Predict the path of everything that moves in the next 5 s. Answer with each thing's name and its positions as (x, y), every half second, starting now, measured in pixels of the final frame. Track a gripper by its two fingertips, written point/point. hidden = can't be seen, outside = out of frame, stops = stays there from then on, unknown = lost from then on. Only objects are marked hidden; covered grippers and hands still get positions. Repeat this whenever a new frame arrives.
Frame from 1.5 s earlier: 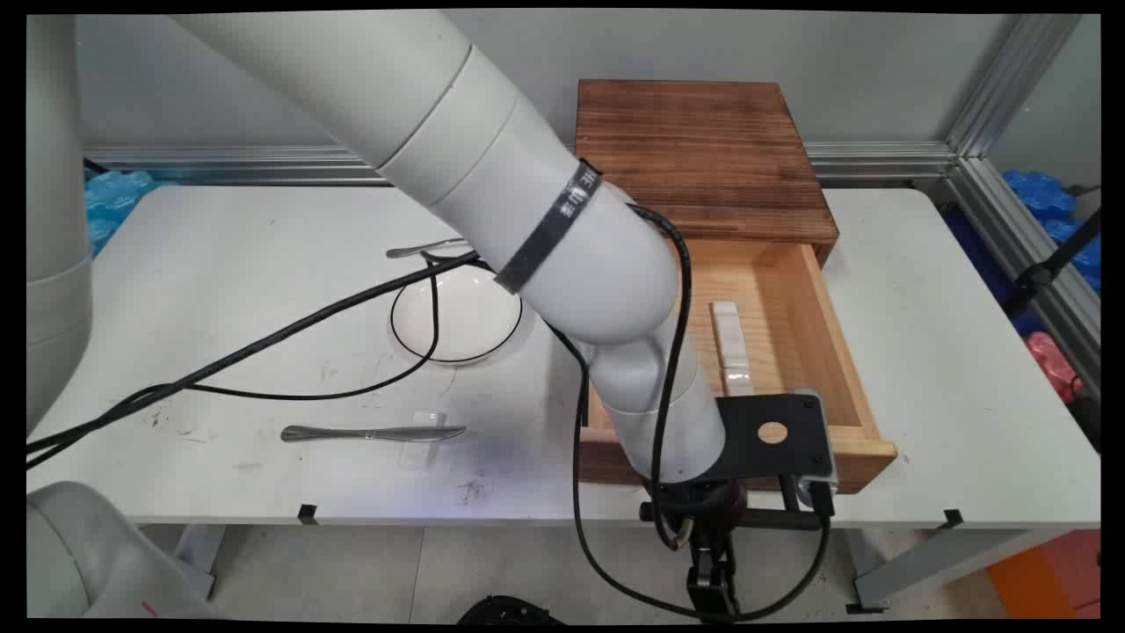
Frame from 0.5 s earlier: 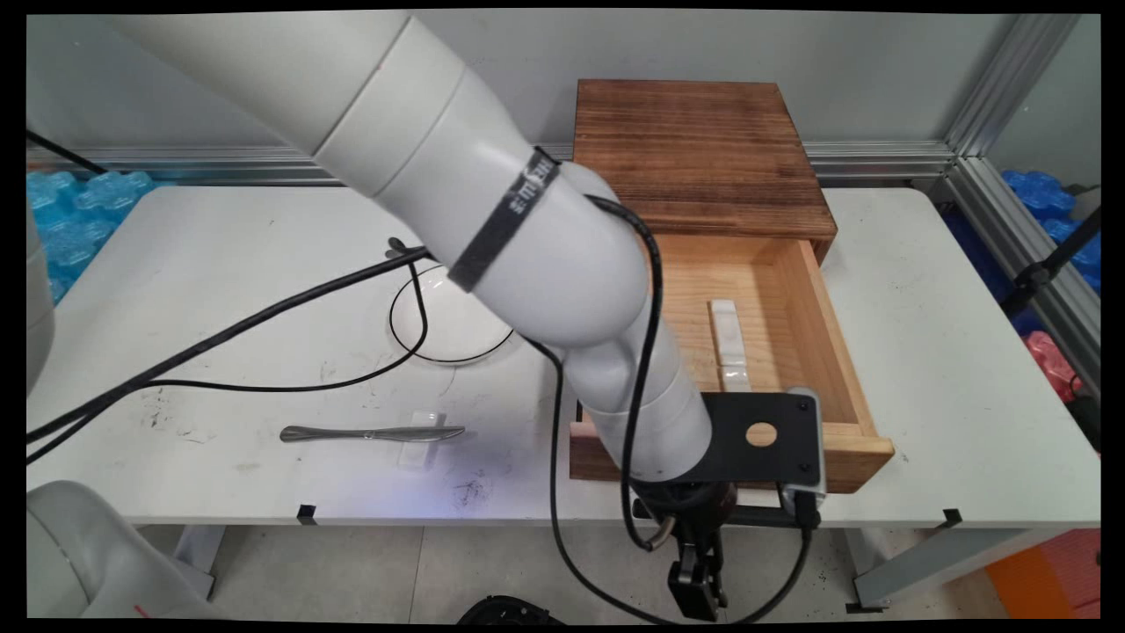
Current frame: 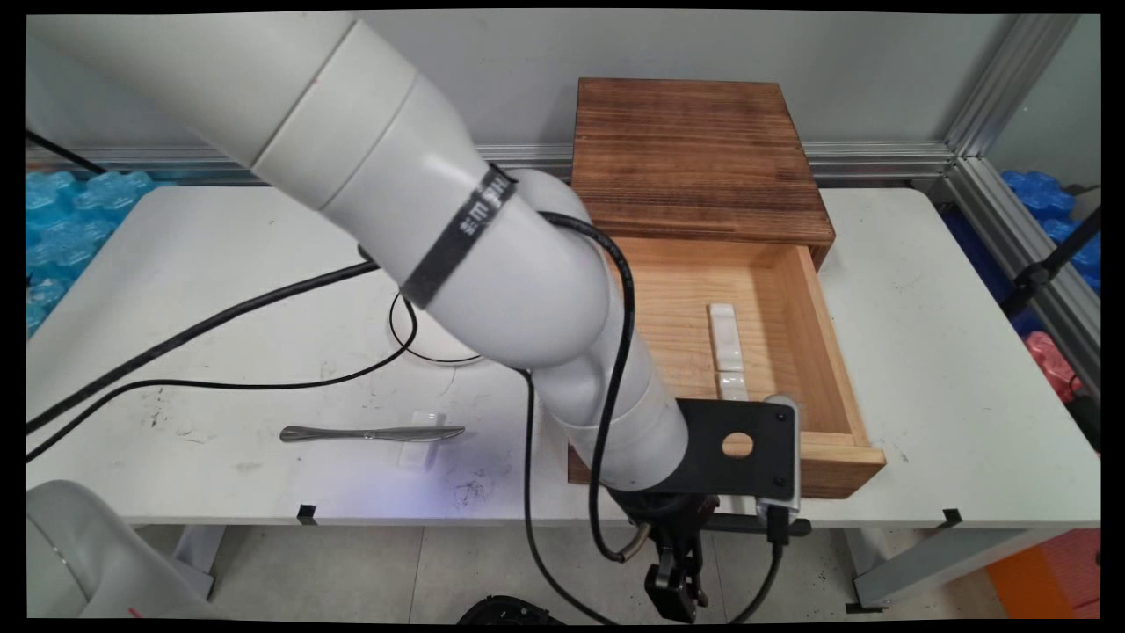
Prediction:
black robot gripper: (696, 603)/(687, 513) (679, 557)/(673, 463) (661, 511)/(660, 412) (619, 464)/(623, 363) (479, 408)/(495, 320) (376, 385)/(396, 305) (328, 397)/(352, 324) (329, 422)/(354, 351) (337, 444)/(360, 375) (343, 446)/(361, 393) (349, 445)/(362, 411)

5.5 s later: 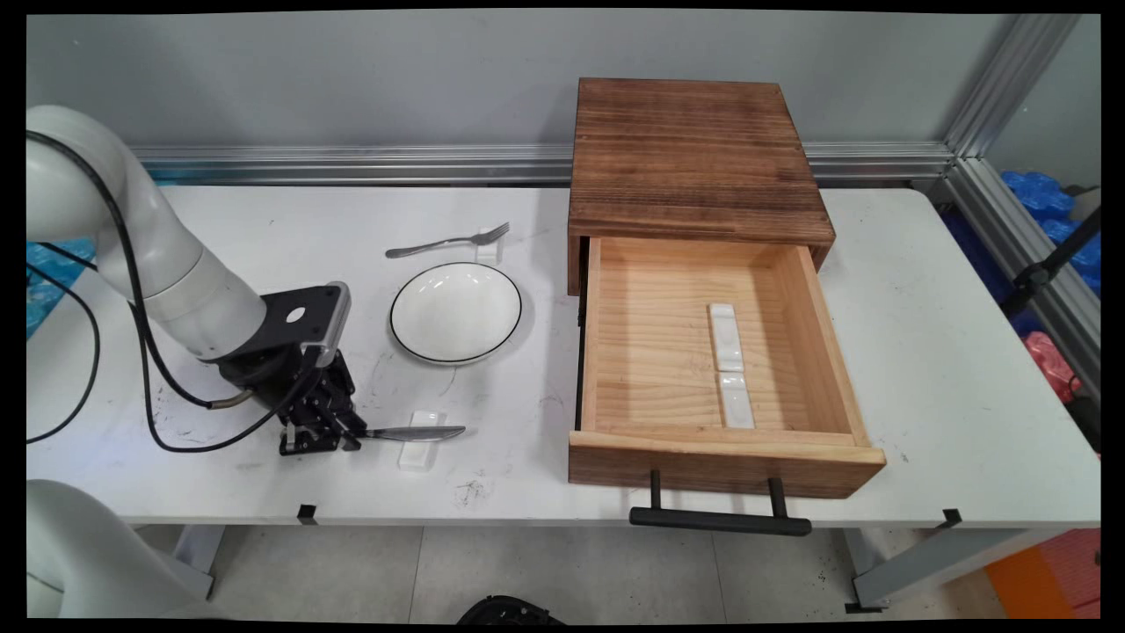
silver table knife: (373, 433) (375, 431) (386, 406) (395, 356) (446, 315) (548, 295) (640, 319) (696, 345) (711, 372) (724, 398) (714, 404)
black robot gripper: (355, 445)/(362, 427) (358, 440)/(363, 428) (369, 415)/(375, 403) (374, 366)/(379, 353) (425, 328)/(430, 315) (525, 311)/(528, 297) (616, 334)/(617, 320) (671, 358)/(671, 344) (685, 383)/(684, 370) (697, 407)/(696, 394) (693, 413)/(691, 399)

